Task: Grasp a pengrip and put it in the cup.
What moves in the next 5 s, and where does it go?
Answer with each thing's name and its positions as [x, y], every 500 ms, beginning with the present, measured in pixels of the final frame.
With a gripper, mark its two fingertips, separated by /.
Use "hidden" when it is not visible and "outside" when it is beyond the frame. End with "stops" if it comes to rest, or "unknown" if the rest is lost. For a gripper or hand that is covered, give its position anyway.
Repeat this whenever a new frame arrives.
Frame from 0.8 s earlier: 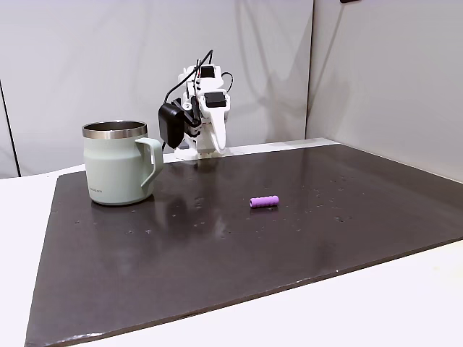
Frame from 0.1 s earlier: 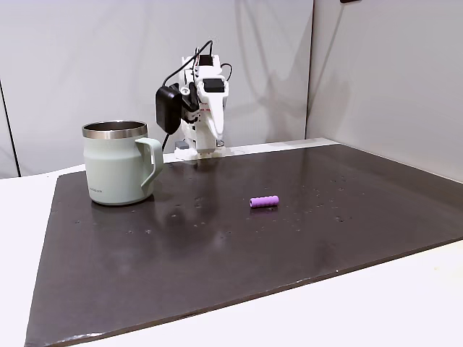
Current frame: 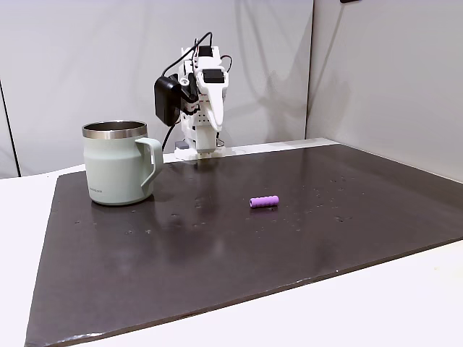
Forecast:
purple pen grip: [264, 202] [264, 202] [264, 202] [264, 202] [264, 202] [264, 202] [262, 200] [254, 180] [244, 137] [197, 98] [145, 85]
white robot gripper: [219, 126]/[218, 130] [213, 100]/[211, 105] [193, 134]/[191, 136] [223, 158]/[212, 154] [254, 181]/[234, 172] [271, 202]/[246, 188] [265, 208]/[248, 196] [257, 185]/[250, 180] [247, 141]/[241, 137] [200, 101]/[197, 98] [145, 87]/[143, 85]

